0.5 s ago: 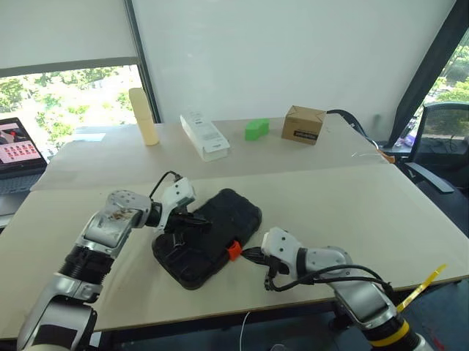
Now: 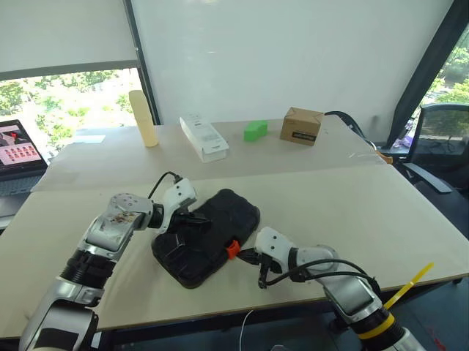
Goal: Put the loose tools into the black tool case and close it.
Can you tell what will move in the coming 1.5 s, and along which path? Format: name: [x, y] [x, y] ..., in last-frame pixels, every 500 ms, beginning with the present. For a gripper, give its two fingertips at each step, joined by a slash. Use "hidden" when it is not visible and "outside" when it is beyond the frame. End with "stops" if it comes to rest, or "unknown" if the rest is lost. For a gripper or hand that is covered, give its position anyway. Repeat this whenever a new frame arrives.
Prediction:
left gripper: [210, 221]/[210, 223] [201, 220]/[202, 224] [191, 219]/[194, 225] [163, 219]/[172, 232]
right gripper: [237, 253]/[237, 255] [246, 252]/[246, 255] [256, 252]/[254, 255] [279, 250]/[276, 260]

